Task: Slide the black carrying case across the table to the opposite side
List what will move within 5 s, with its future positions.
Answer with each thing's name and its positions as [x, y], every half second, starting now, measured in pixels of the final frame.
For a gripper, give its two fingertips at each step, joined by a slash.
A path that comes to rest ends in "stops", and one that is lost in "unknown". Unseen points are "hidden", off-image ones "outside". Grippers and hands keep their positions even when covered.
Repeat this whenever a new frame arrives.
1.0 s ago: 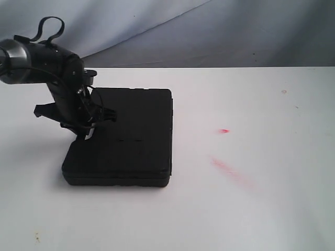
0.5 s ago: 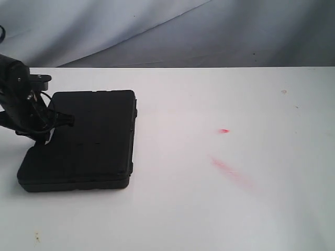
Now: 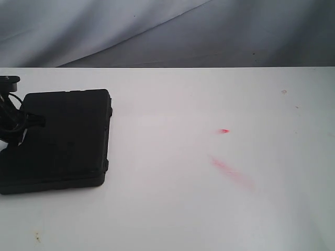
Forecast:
black carrying case: [58, 142] [68, 142] stops
robot's left gripper: [17, 139]/[24, 139] [28, 139]/[36, 139] [28, 139]/[36, 139] [28, 139]/[36, 139] [27, 136]/[37, 136] outside outside outside outside outside outside

